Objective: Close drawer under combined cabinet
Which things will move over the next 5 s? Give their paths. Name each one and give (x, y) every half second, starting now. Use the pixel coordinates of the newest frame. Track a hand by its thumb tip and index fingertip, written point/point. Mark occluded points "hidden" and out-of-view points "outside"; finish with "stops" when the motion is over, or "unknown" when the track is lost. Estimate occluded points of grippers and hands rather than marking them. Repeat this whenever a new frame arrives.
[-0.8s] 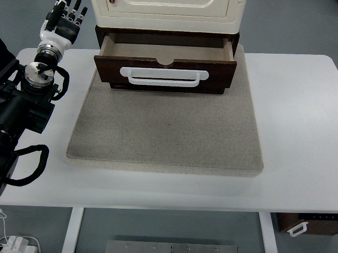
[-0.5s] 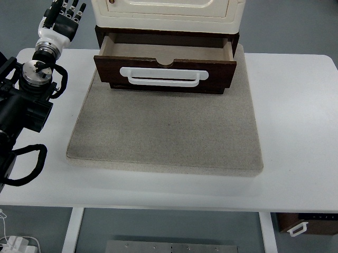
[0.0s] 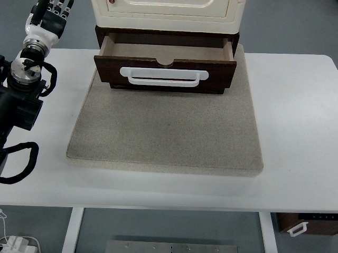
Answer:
black and white five-fingered robot hand: (45, 0)/(49, 0) outside outside outside outside (177, 155)/(220, 100) (160, 159)/(198, 123) (158, 142)/(192, 110) (158, 134)/(189, 103) (158, 126)/(187, 95) (157, 116)/(183, 84)

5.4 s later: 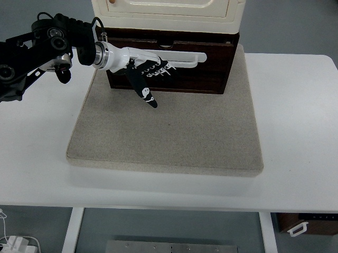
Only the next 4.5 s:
black and white five-fingered robot hand: (156, 107)/(178, 76) (154, 102)/(174, 71) (152, 99)/(171, 68) (156, 100)/(177, 69) (167, 106)/(195, 72) (187, 52)/(219, 1) outside outside outside outside

